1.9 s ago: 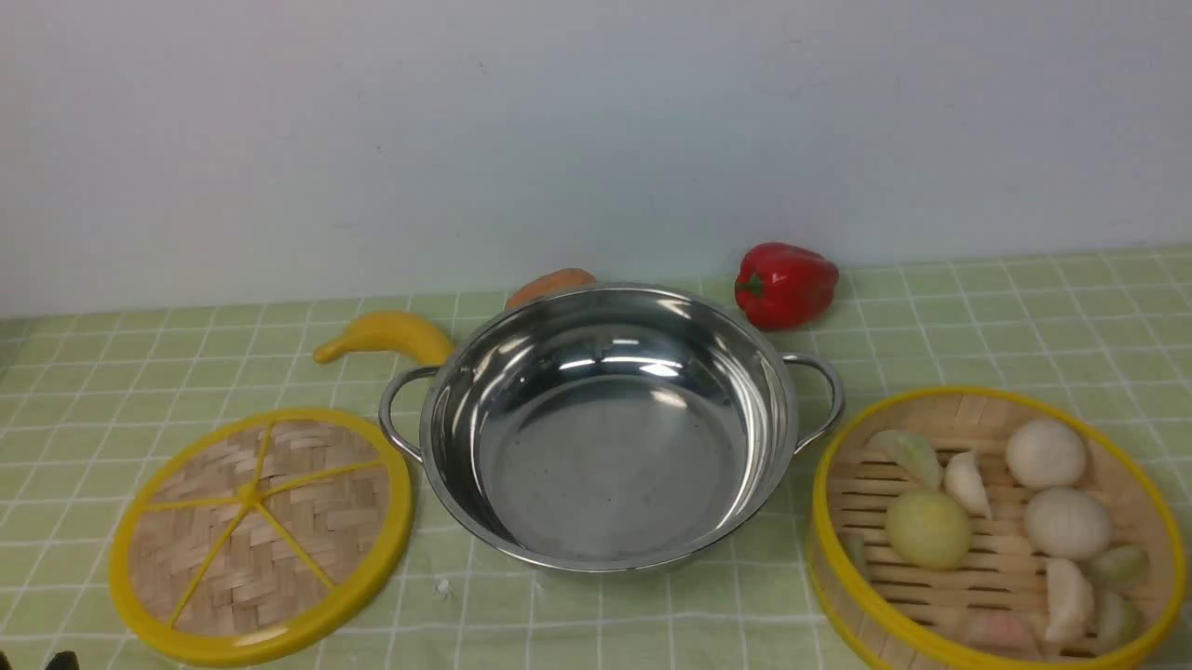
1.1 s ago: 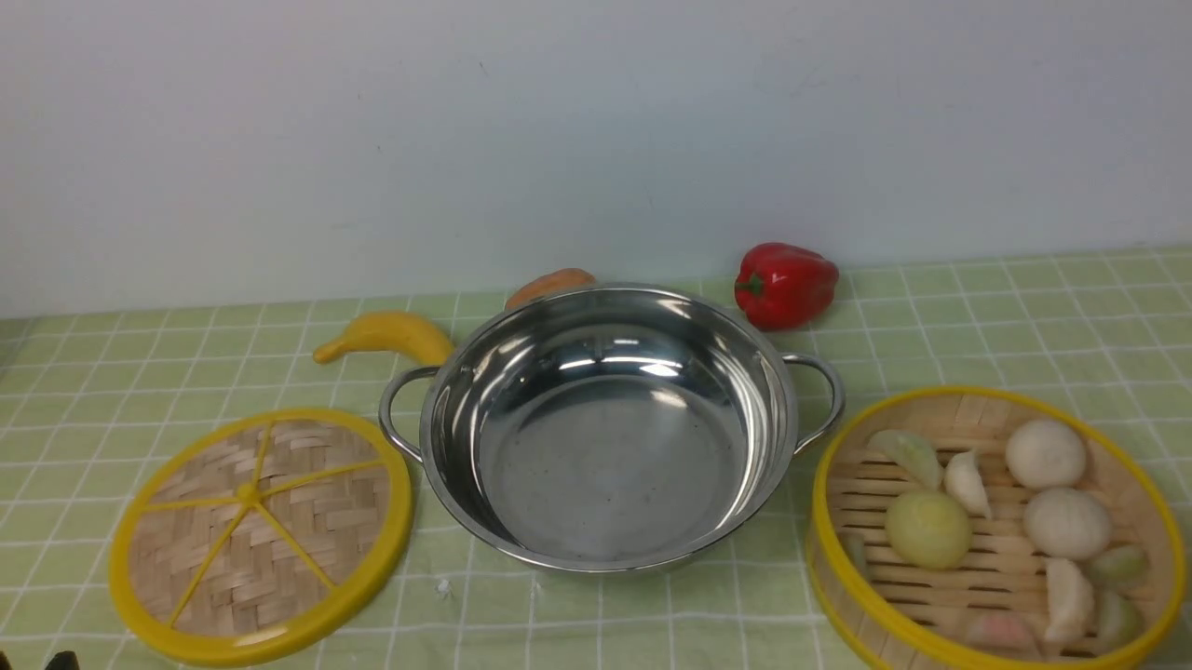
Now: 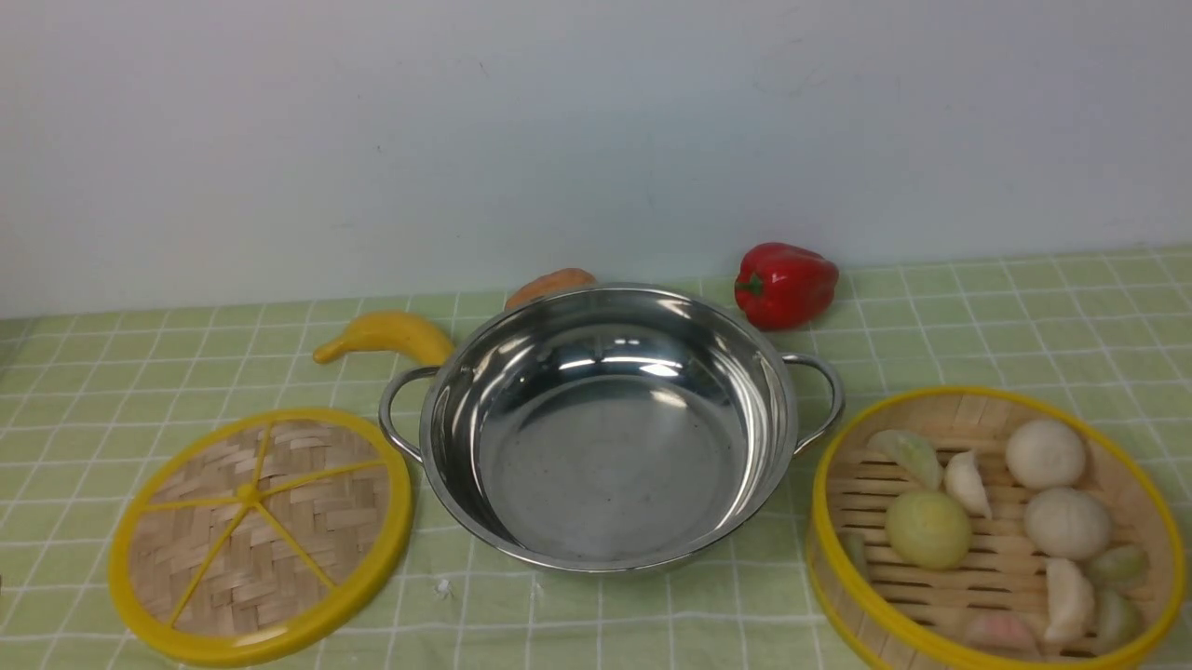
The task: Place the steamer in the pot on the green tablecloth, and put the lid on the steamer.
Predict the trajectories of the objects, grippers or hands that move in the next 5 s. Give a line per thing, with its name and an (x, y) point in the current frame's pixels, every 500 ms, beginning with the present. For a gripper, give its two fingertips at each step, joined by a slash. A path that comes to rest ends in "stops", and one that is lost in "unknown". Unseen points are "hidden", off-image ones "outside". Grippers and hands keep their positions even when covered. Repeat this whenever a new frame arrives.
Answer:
bamboo steamer with dumplings: (996, 536) (996, 536) (996, 536) (996, 536) (996, 536) (1010, 531) (1043, 512) (989, 391) (751, 394) (609, 401) (608, 412)
robot's left gripper: outside outside outside (83, 571)/(136, 561) (176, 599)/(221, 598) (177, 596)/(221, 595) (178, 591)/(223, 590) (178, 591)/(223, 590) (178, 591)/(223, 590) (178, 590)/(223, 589) (179, 577)/(224, 575)
robot's right gripper: outside outside outside outside (1155, 499)/outside (1145, 513)/(1190, 517) outside (1172, 320)/(1185, 321) (760, 290)/(769, 289) (722, 357)/(731, 355) (720, 370)/(728, 368)

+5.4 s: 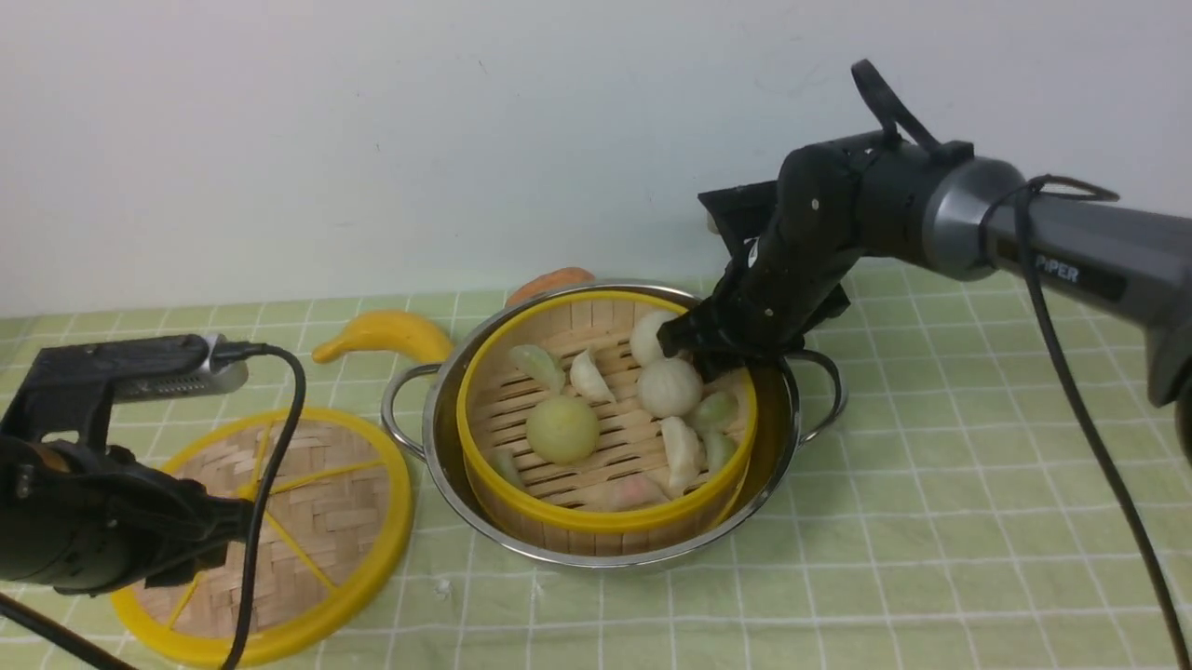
yellow-rimmed woven lid: (261, 534) (261, 534) (261, 534) (229, 513) (281, 412) (464, 325) (547, 369) (609, 401) stops
robot's left gripper: (177, 545)/(222, 542) (176, 448)/(220, 444) (231, 483)/(269, 479) (243, 500)/(261, 498) (107, 332)/(130, 332) (571, 315)/(588, 322) (600, 355)/(617, 363) (598, 359)/(614, 367) (598, 357)/(614, 365) (600, 351)/(616, 360) (582, 323)/(627, 348)
robot's right gripper: (702, 372)/(739, 364) (803, 300)/(870, 274) (825, 135)/(911, 121) outside outside outside outside outside outside outside outside

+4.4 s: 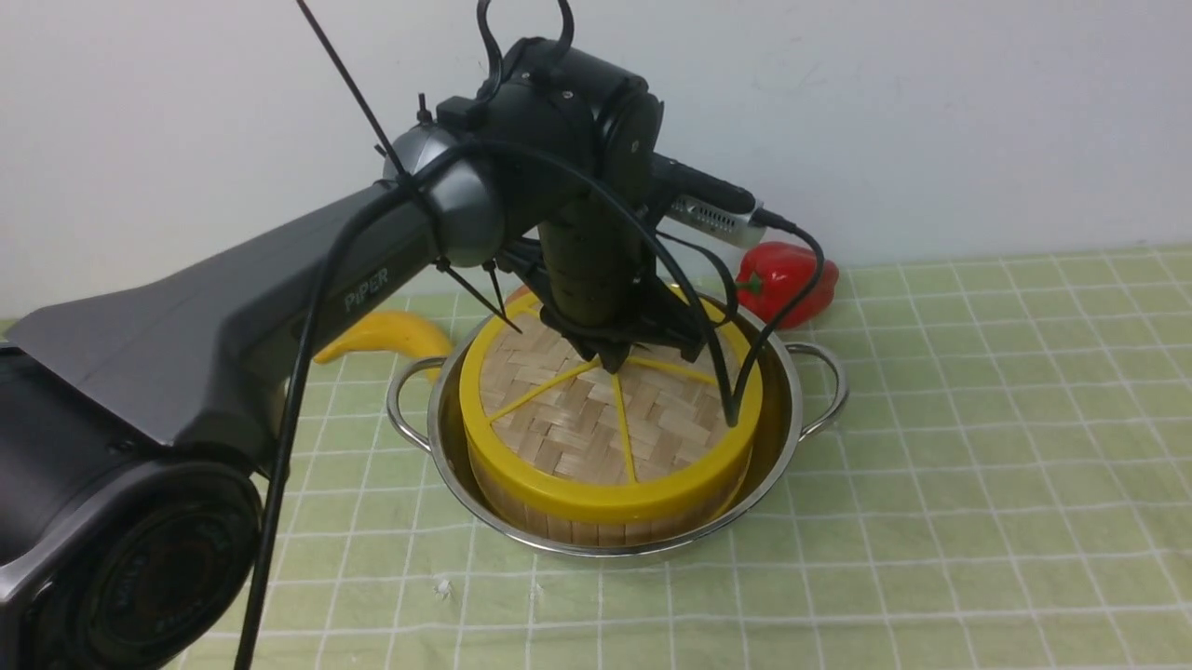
robot's left gripper: (599, 352)/(615, 360) (594, 338)/(628, 355) (550, 172)/(623, 208) (569, 135)/(572, 136) (466, 319)/(466, 319) (404, 383)/(405, 383) (345, 390)/(355, 397) outside/(7, 616) outside outside outside

